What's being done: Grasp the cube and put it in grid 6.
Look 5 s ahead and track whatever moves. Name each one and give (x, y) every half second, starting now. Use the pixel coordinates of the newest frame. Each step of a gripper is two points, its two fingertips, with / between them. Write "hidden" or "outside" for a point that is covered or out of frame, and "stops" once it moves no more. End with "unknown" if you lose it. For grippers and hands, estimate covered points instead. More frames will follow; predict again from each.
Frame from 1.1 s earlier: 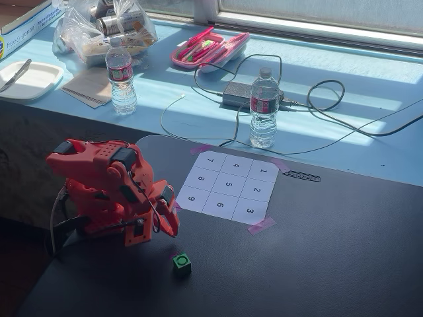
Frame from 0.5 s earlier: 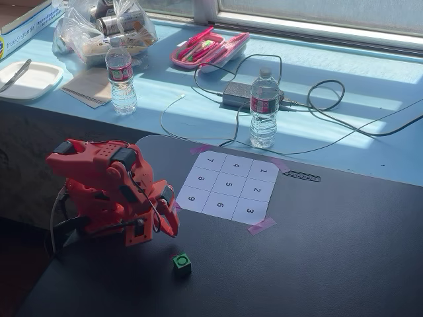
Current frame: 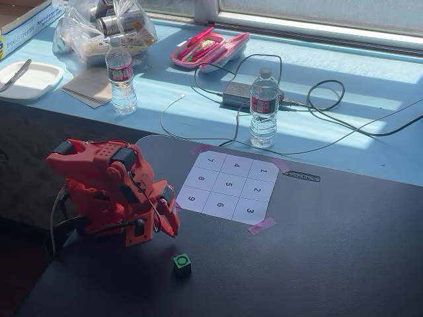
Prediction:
green cube: (182, 265) (182, 265) (182, 265) (182, 265) (182, 265) (182, 265) (181, 264) (185, 253) (203, 222) (221, 193) hidden
gripper: (173, 237)/(173, 237) (173, 237)/(173, 237) (174, 235)/(178, 234) (175, 234)/(186, 237) (170, 253)/(179, 268) (178, 257)/(188, 274) (176, 260)/(184, 273) (176, 257)/(181, 263) (204, 216)/(212, 218) (218, 192)/(226, 193) (221, 186)/(229, 186)

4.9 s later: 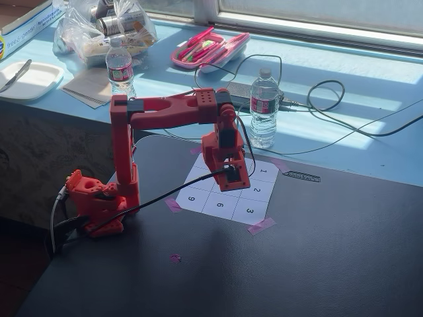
gripper: (220, 186)/(228, 186) (220, 196)/(227, 196) (219, 191)/(242, 189) (227, 177)/(228, 177) (202, 211)/(202, 211) (182, 235)/(182, 235) (179, 240)/(179, 240) (181, 239)/(182, 239) stops

